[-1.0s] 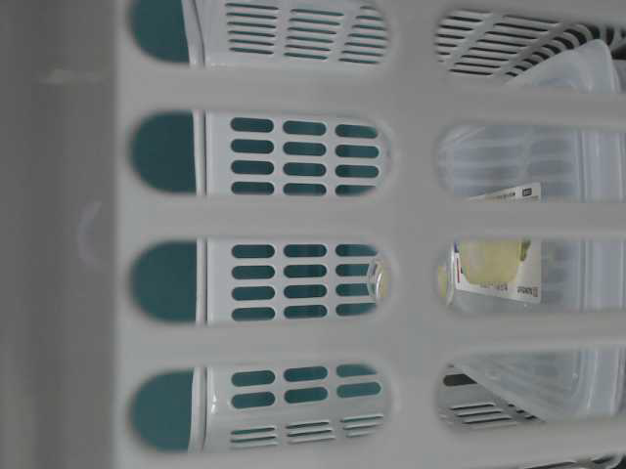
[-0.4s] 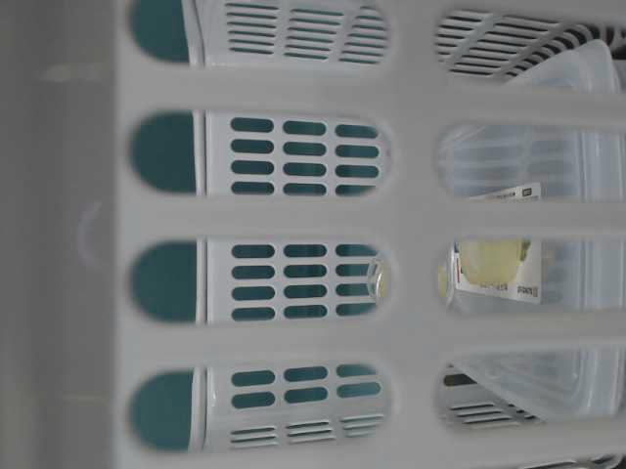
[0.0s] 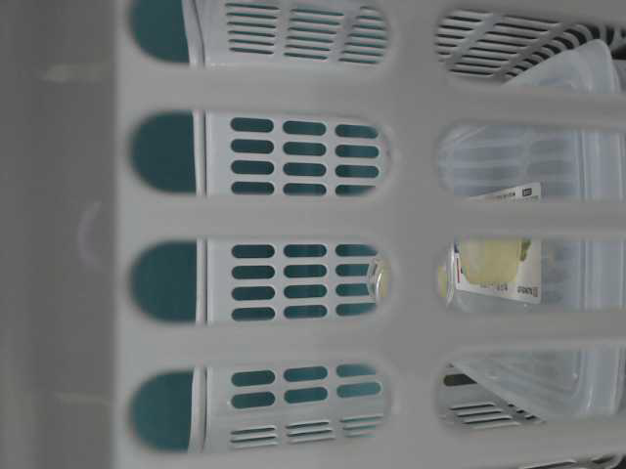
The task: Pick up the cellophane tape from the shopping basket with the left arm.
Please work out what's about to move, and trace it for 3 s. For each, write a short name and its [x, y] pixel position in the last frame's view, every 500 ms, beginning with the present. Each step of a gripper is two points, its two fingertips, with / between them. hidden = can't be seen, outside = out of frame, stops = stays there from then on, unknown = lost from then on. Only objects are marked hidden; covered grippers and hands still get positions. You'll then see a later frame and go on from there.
black robot gripper: outside [201, 320]/[220, 347] [378, 261]/[370, 277] [480, 248]/[472, 240] [541, 241]/[533, 217] outside outside

